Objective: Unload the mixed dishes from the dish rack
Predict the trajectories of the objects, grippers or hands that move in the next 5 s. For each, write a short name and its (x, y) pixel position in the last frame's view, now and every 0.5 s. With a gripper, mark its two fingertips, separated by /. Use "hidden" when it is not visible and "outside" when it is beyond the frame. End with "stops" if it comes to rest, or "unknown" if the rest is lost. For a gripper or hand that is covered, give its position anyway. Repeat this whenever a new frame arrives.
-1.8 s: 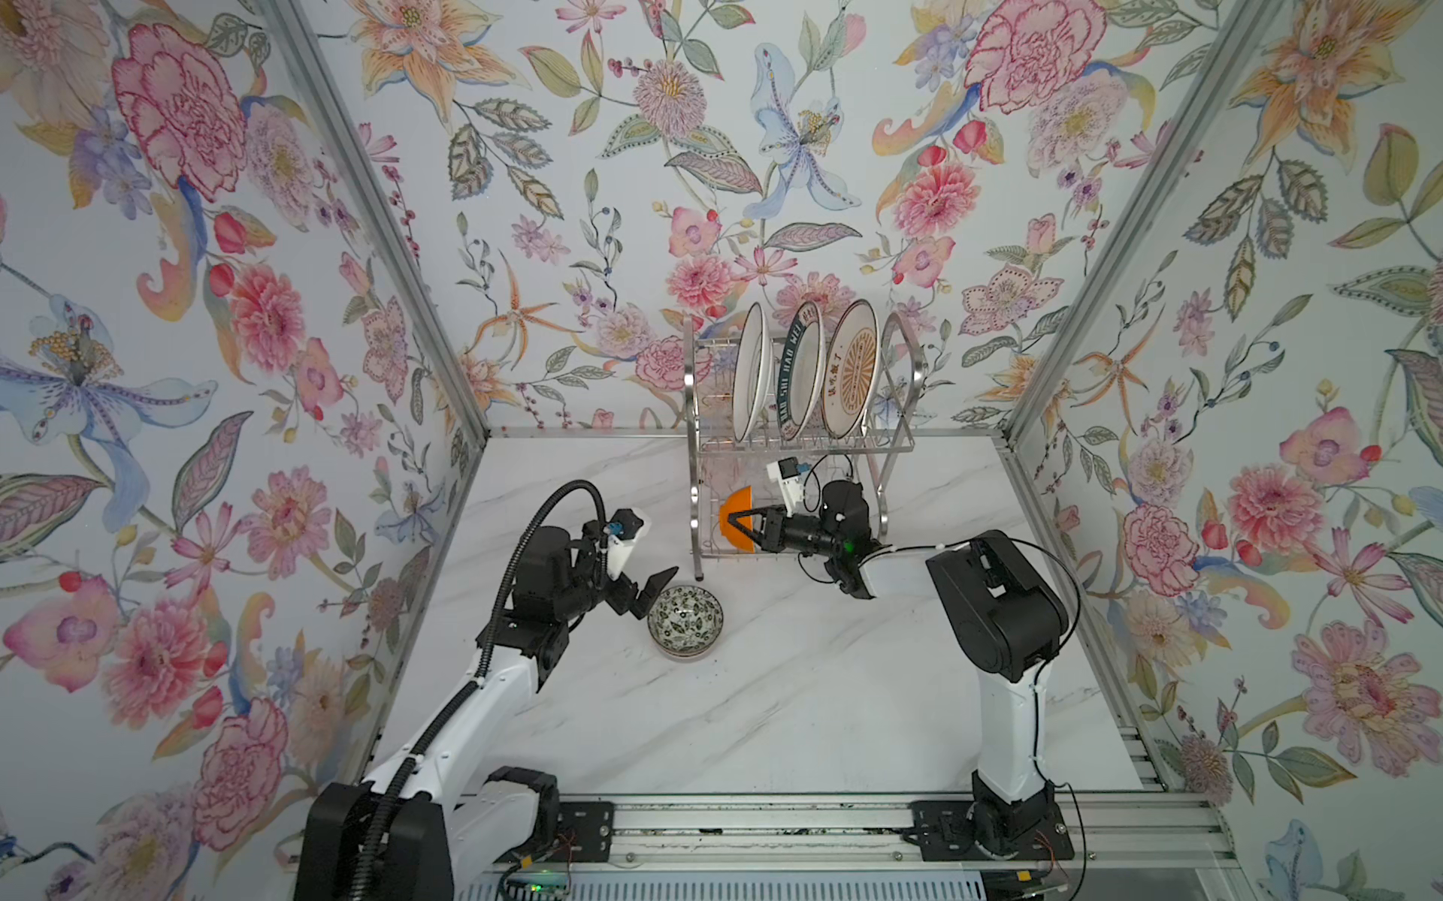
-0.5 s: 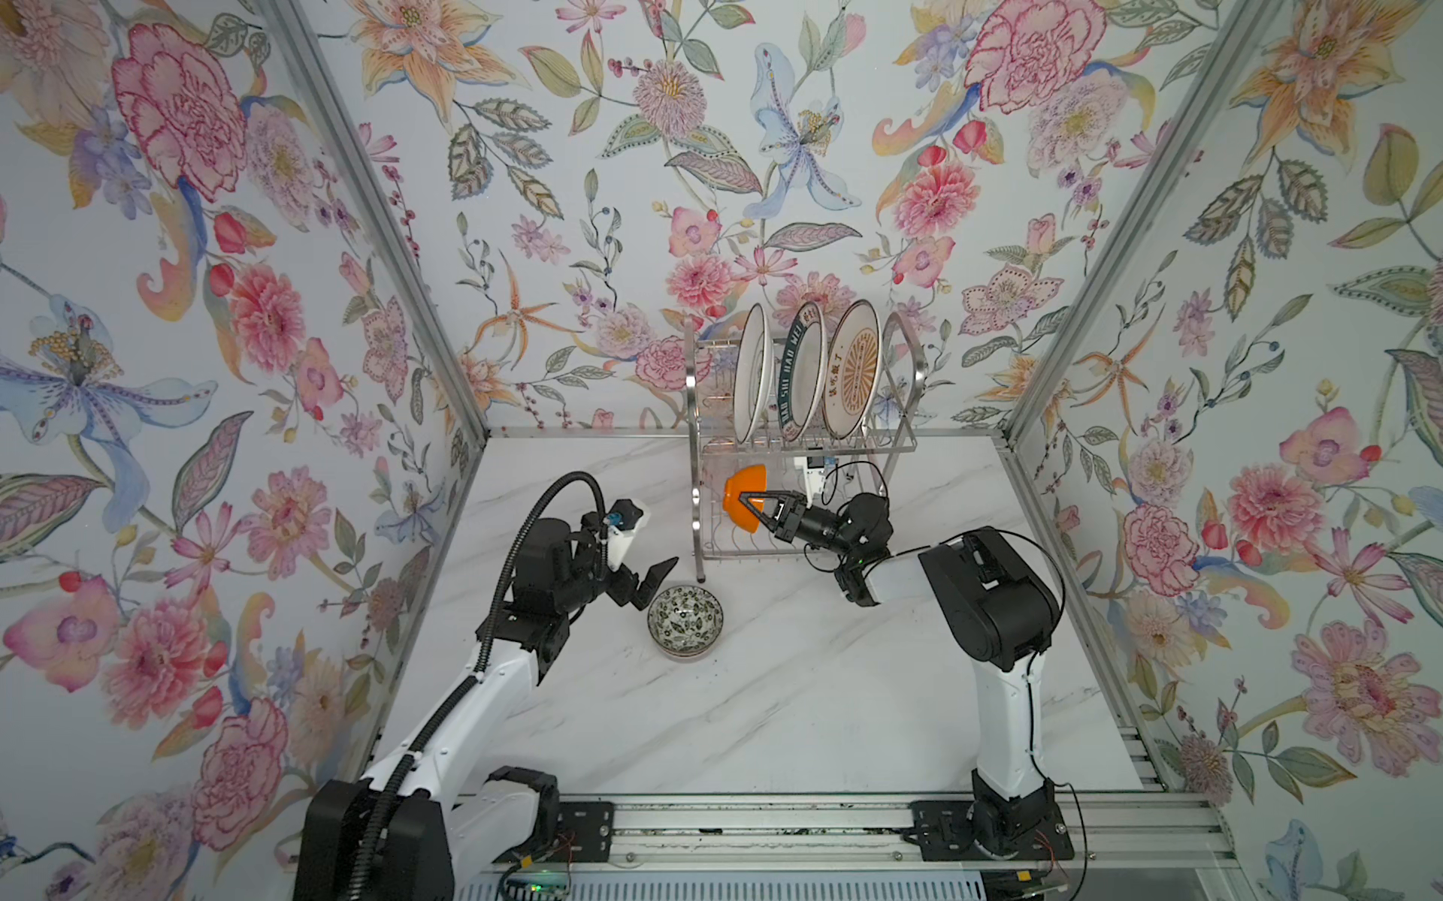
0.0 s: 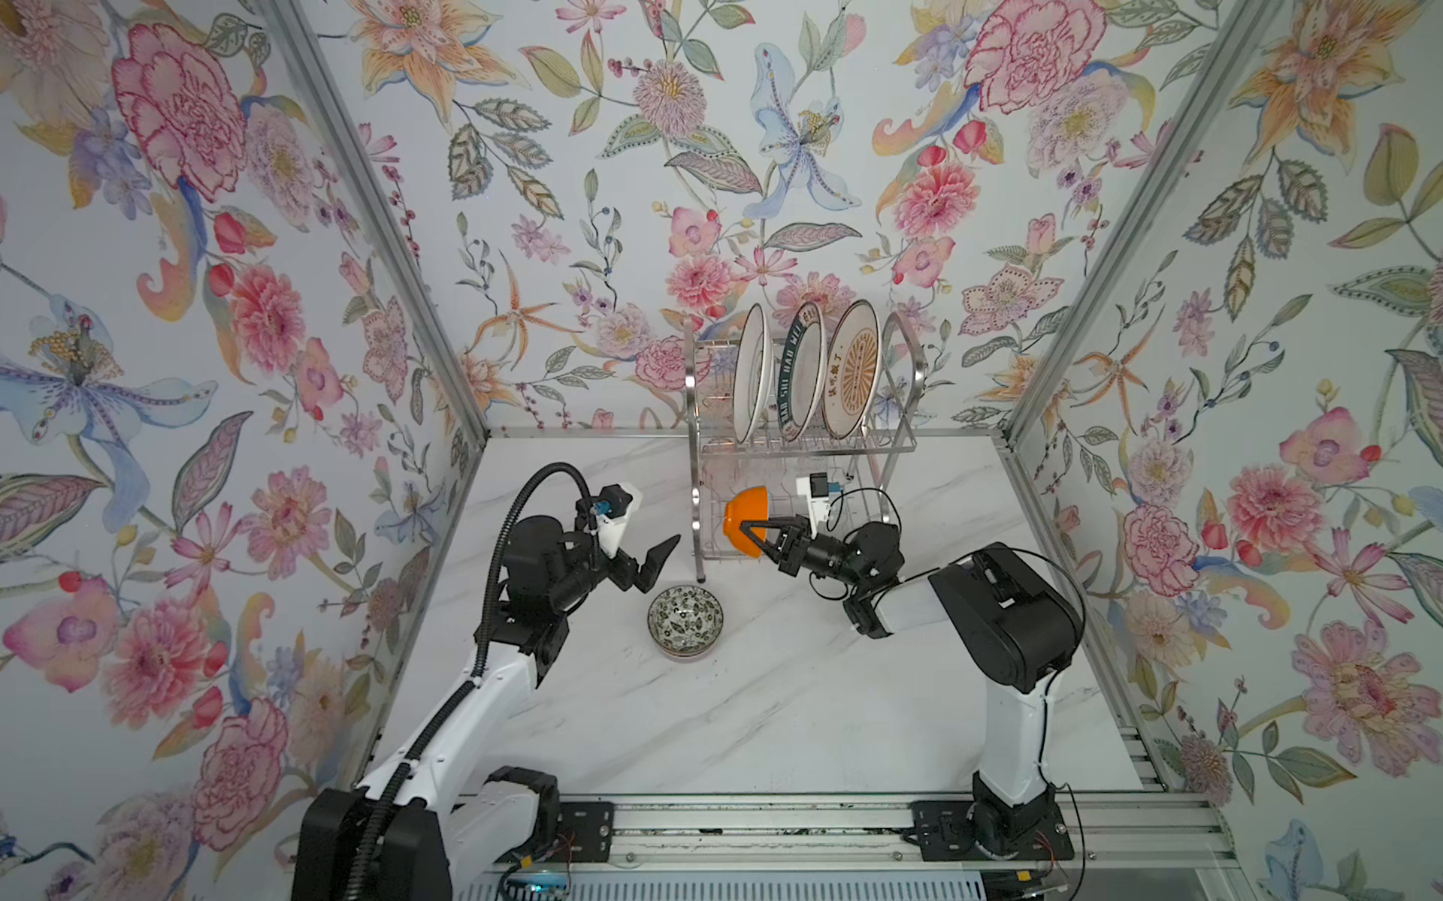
orange bowl with white interior: (746, 520) (729, 547) (706, 579) (681, 615) stops
robot's left gripper: (632, 499)/(679, 537) (617, 473)/(670, 508) (562, 477)/(621, 495) (547, 492)/(606, 502) (546, 496)/(605, 505) (545, 494)/(605, 504) (547, 492)/(607, 504) (556, 466)/(617, 481) (625, 418)/(688, 453) (716, 404)/(767, 445) (747, 390)/(780, 410)
robot's right gripper: (742, 524)/(742, 523) (735, 554)/(737, 550) (694, 602)/(695, 597) (675, 632)/(676, 627) (674, 641)/(676, 634) (673, 647)/(680, 628) (665, 650)/(676, 623) (677, 618)/(707, 580) (751, 562)/(802, 533) (803, 549)/(856, 527) (825, 544)/(878, 526)

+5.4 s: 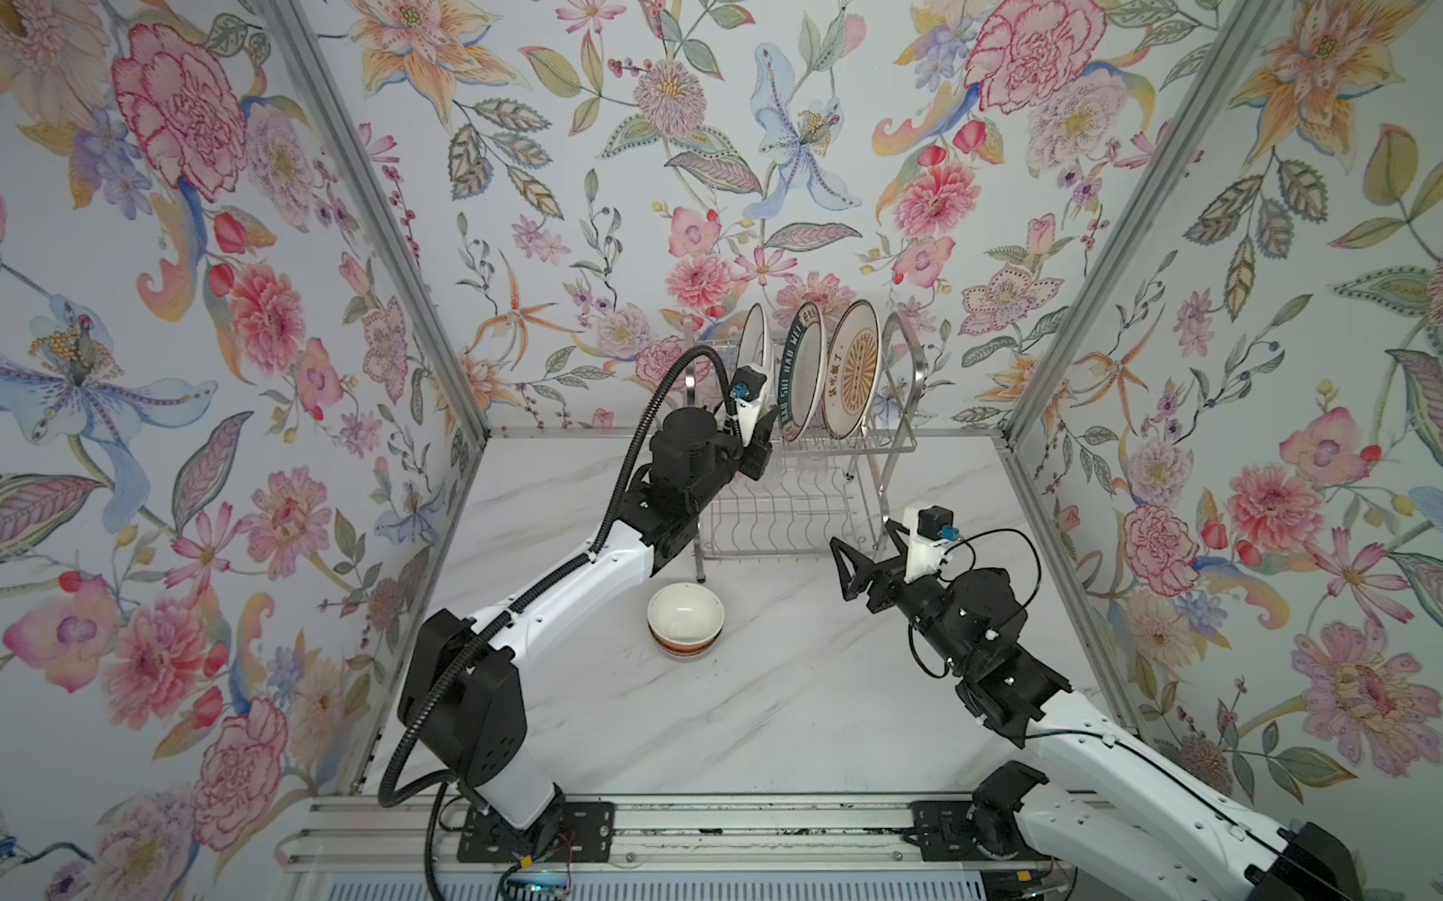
white plate with thin dark rim: (751, 372) (753, 369) (755, 367) (754, 364) (745, 337) (735, 311) (725, 417) (733, 503) (753, 570) (781, 579) (796, 583)
robot's left gripper: (759, 398)/(778, 409) (765, 399)/(771, 402) (763, 396)/(767, 398) (764, 392)/(769, 394) (771, 379)/(775, 381) (743, 358)/(748, 360) (700, 449)/(705, 453) (734, 581)/(736, 587) (736, 615)/(736, 619) (762, 616)/(761, 620) (775, 620)/(774, 624)
robot's right gripper: (833, 540)/(886, 524) (832, 536)/(884, 520) (832, 536)/(883, 520) (833, 535)/(885, 519) (832, 535)/(882, 519) (830, 536)/(879, 520) (837, 545)/(886, 531) (863, 550)/(908, 552) (899, 545)/(924, 568) (852, 561)/(874, 579) (835, 576)/(851, 589)

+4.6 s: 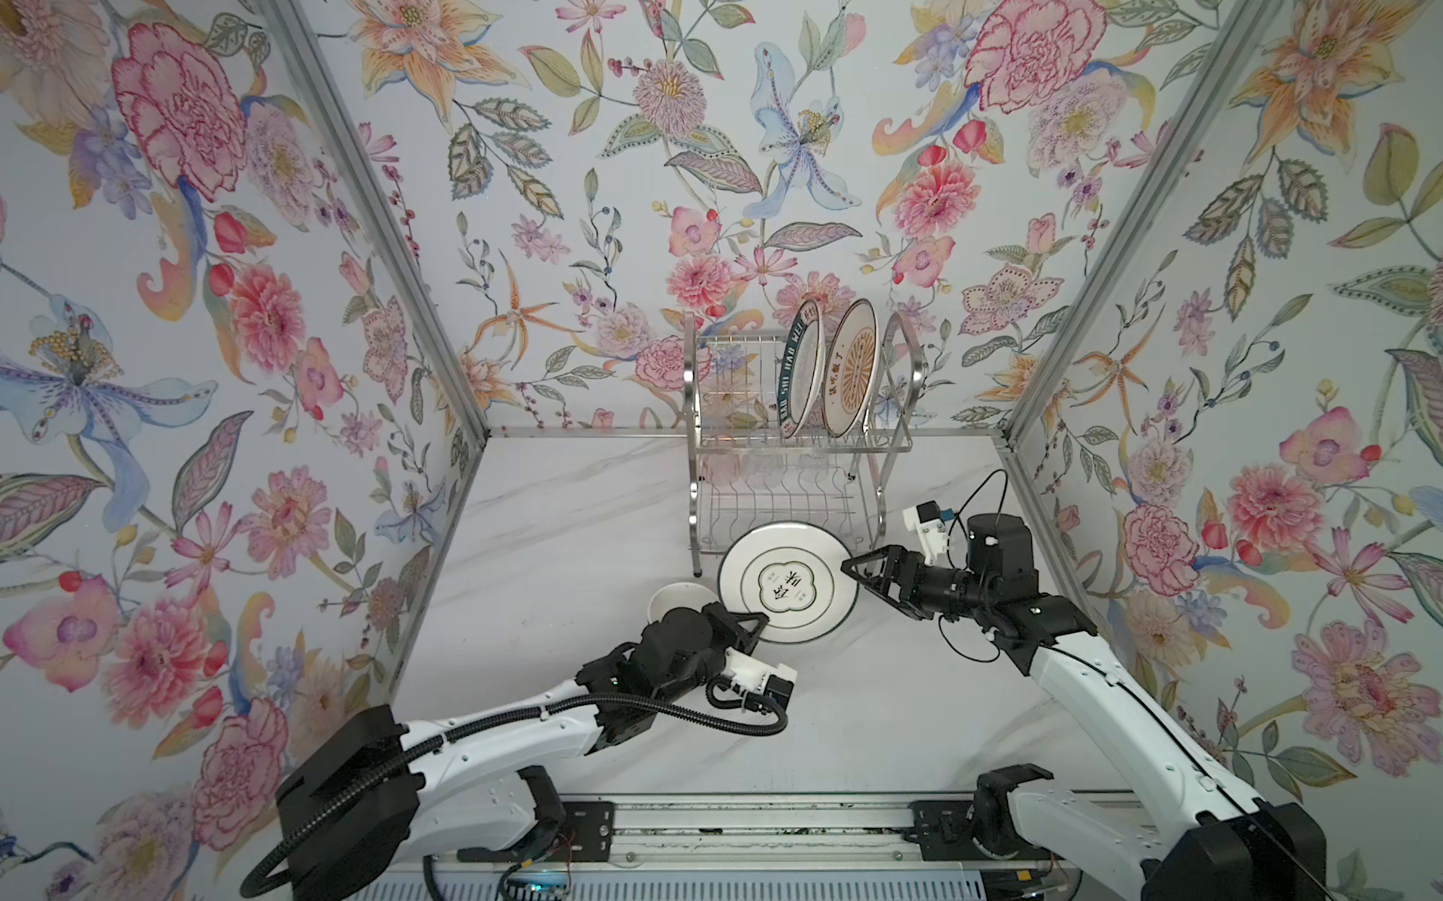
white plate with thin dark rim: (787, 581) (798, 583) (798, 583) (807, 579) (821, 572) (845, 597) (827, 626) (820, 627) stops
robot's left gripper: (766, 618)/(765, 622) (777, 619)/(776, 623) (777, 619)/(776, 623) (776, 617)/(775, 621) (777, 569)/(776, 622) (709, 511)/(752, 570) (710, 505)/(747, 567) (720, 530)/(749, 591) (723, 528)/(750, 591) (721, 518)/(751, 577) (716, 489)/(754, 544)
robot's right gripper: (844, 566)/(866, 584) (834, 576)/(849, 587) (839, 580)/(845, 586) (845, 578)/(847, 579) (867, 569)/(869, 570) (893, 596)/(896, 598) (873, 625)/(875, 627) (861, 628)/(863, 629) (855, 630)/(857, 631) (857, 637)/(862, 641) (859, 637)/(875, 648)

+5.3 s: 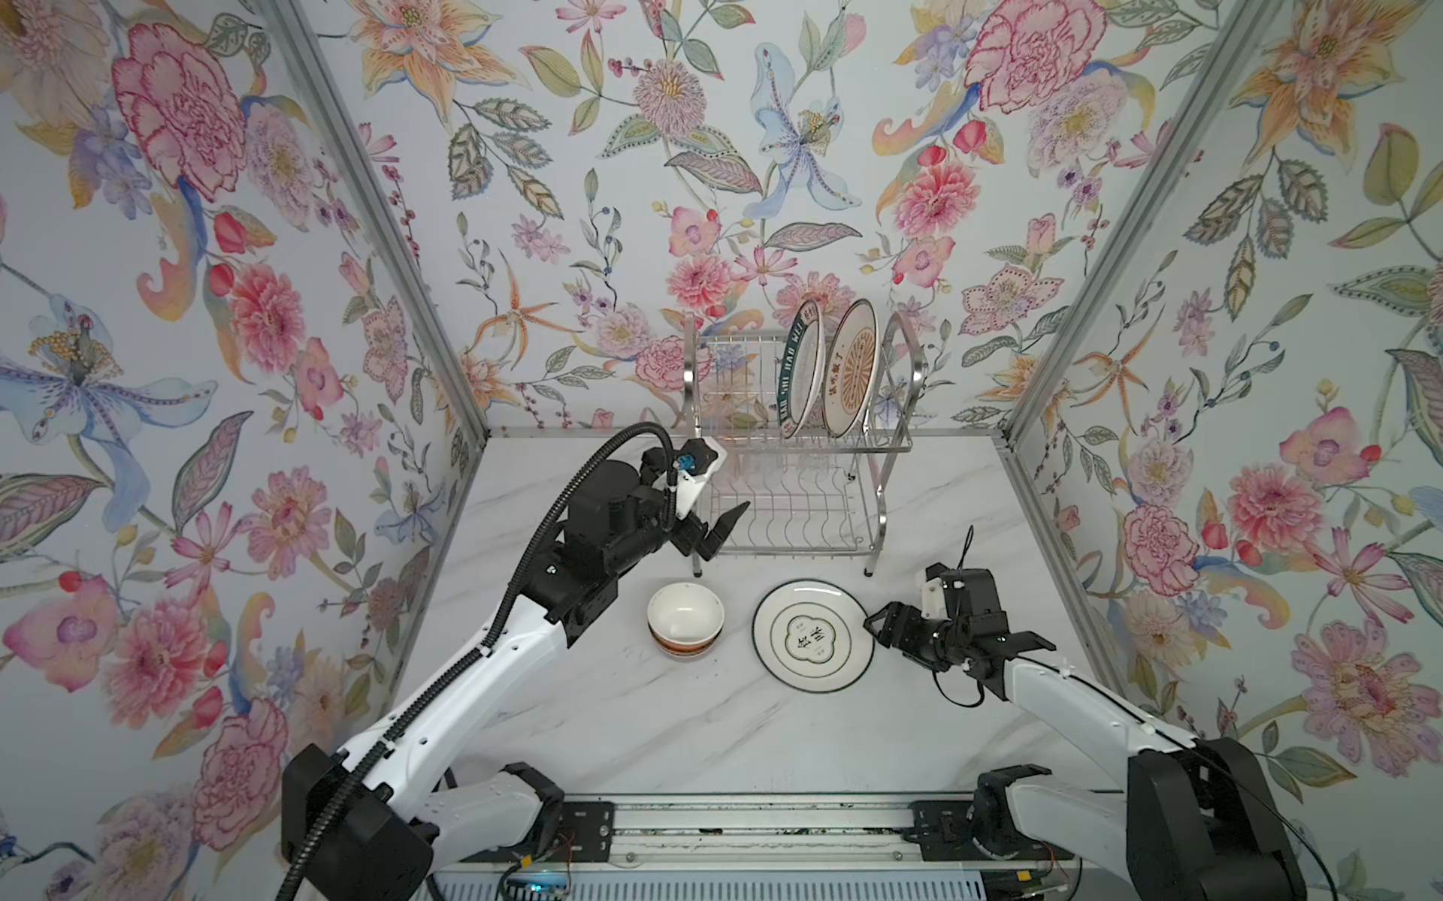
robot's left gripper: (696, 456)/(746, 503) (734, 413)/(782, 450) (800, 408)/(836, 435) (808, 397)/(829, 409) (813, 393)/(825, 399) (814, 392)/(824, 397) (811, 393)/(828, 402) (813, 395)/(823, 401) (813, 394)/(817, 396) stops
robot's right gripper: (865, 624)/(896, 640) (882, 562)/(935, 562) (889, 542)/(946, 530) stops

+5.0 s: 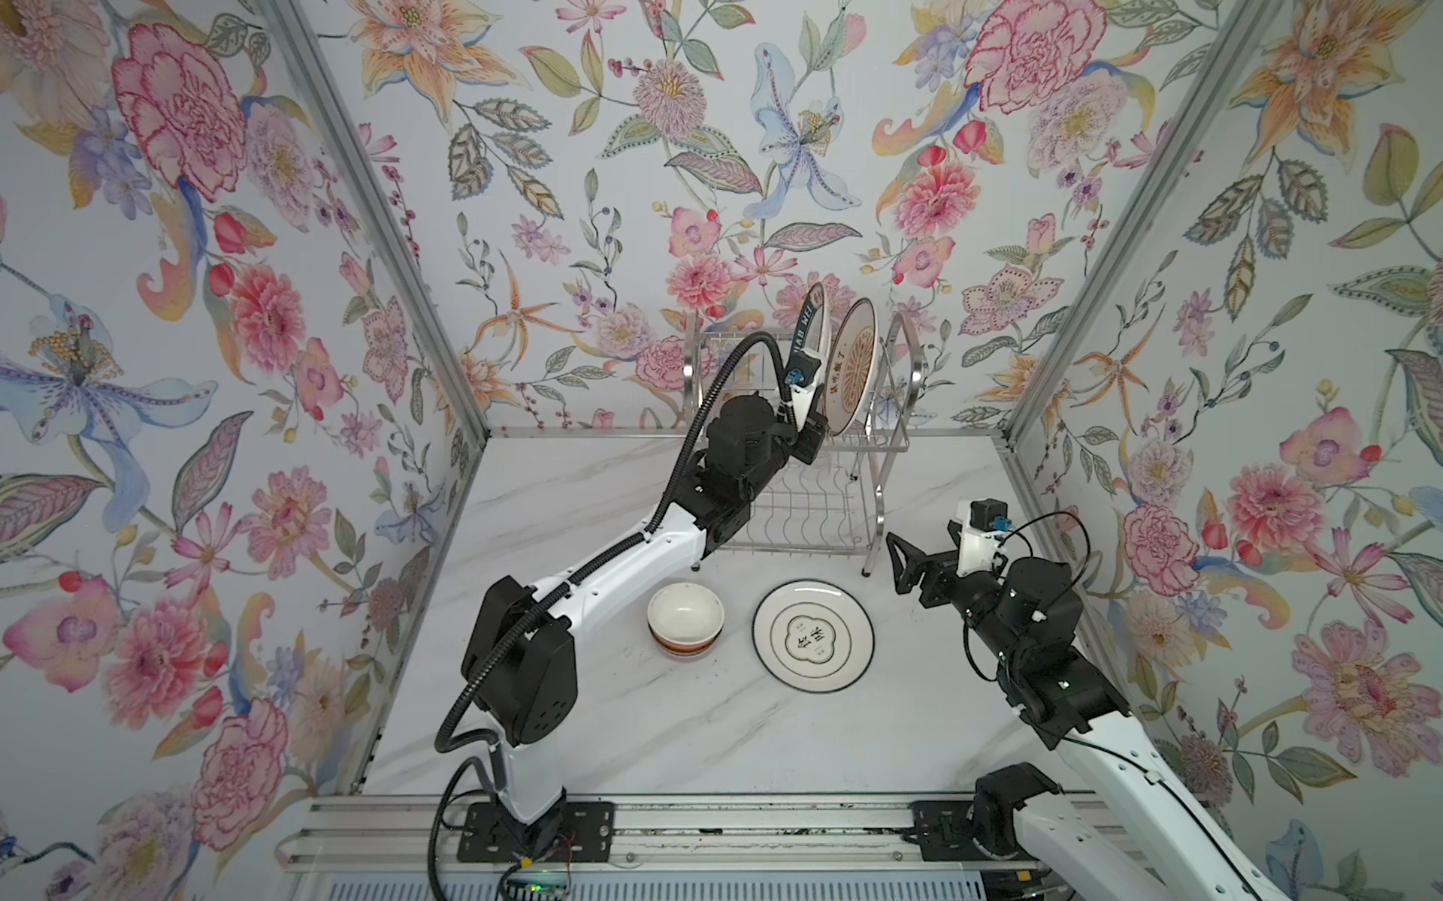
plate with green lettered rim: (807, 354) (803, 320) (777, 381) (757, 480) (756, 545) (765, 571) (778, 579) (787, 583) (787, 581) (829, 556) (845, 592)
robot's left gripper: (815, 383)/(819, 385) (807, 362)/(812, 365) (768, 418)/(772, 423) (732, 547)/(734, 553) (724, 613)/(724, 618) (738, 616)/(737, 620) (752, 613)/(750, 616) (760, 616)/(758, 620) (760, 613)/(758, 617) (758, 556)/(754, 610) (697, 492)/(735, 556)
robot's right gripper: (889, 536)/(948, 526) (889, 535)/(946, 525) (886, 538)/(941, 532) (885, 552)/(925, 566) (892, 548)/(915, 575) (868, 551)/(884, 574) (833, 563)/(847, 577) (830, 581)/(837, 587) (832, 579)/(833, 581) (875, 560)/(877, 561) (893, 595)/(895, 596)

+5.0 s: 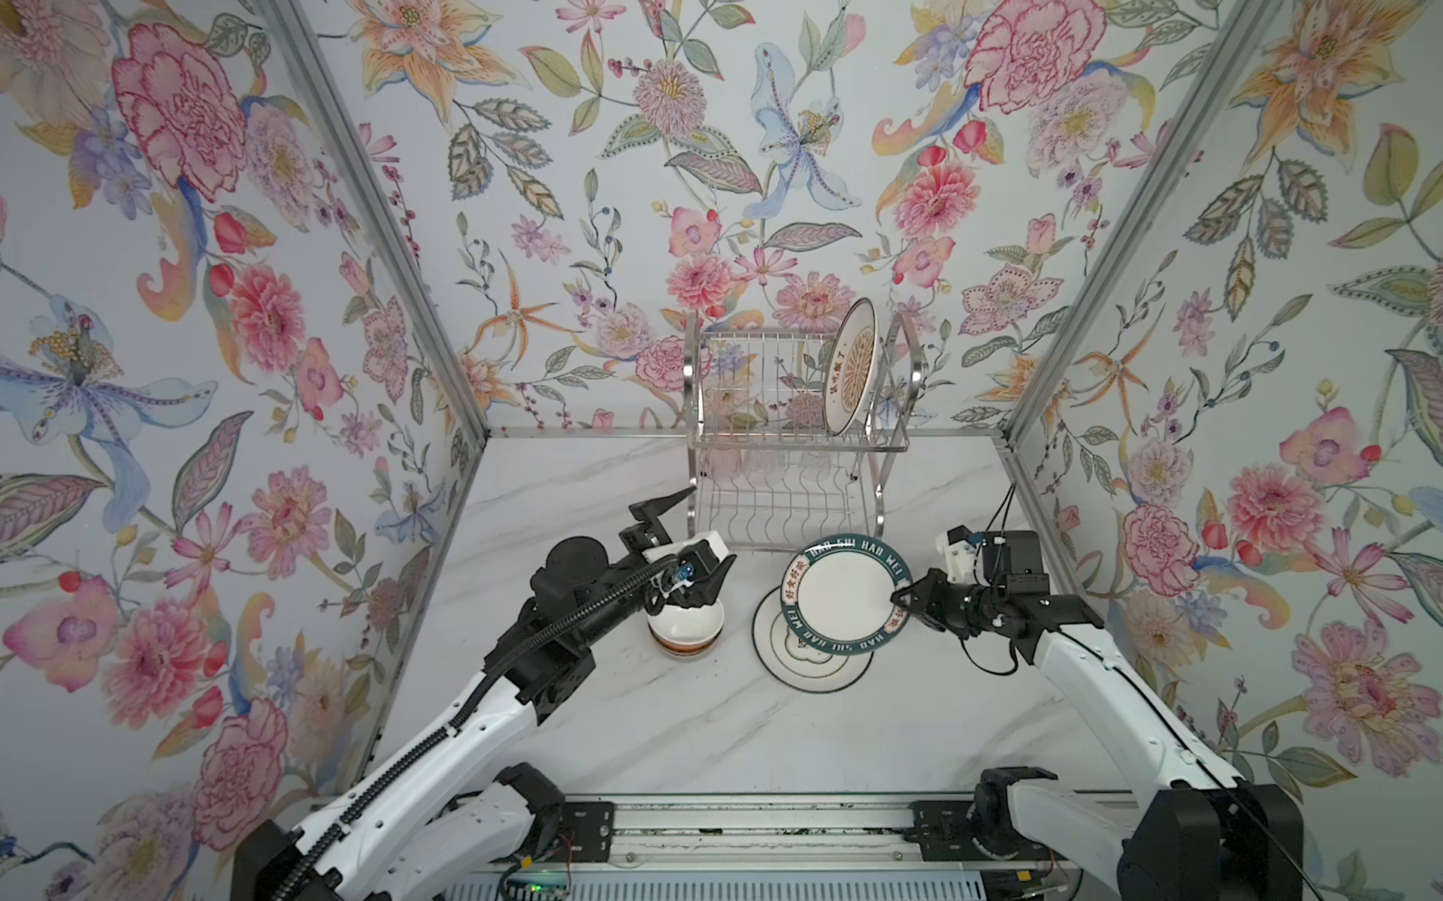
plate with green lettered rim: (845, 595) (832, 626) (826, 628) (823, 631) stops
robot's left gripper: (696, 492)/(735, 556) (720, 525)/(747, 590) (721, 533)/(746, 598) (721, 533)/(746, 597) (720, 523)/(748, 587) (701, 480)/(744, 539) (741, 414)/(795, 465) (821, 399)/(865, 437) (854, 380)/(888, 404) (862, 387)/(879, 397) (866, 388)/(874, 393)
robot's right gripper: (893, 597)/(895, 599) (879, 626)/(881, 628) (872, 631)/(874, 632) (866, 632)/(876, 638) (858, 631)/(878, 641) (857, 613)/(889, 624) (881, 551)/(935, 554) (910, 537)/(968, 532) stops

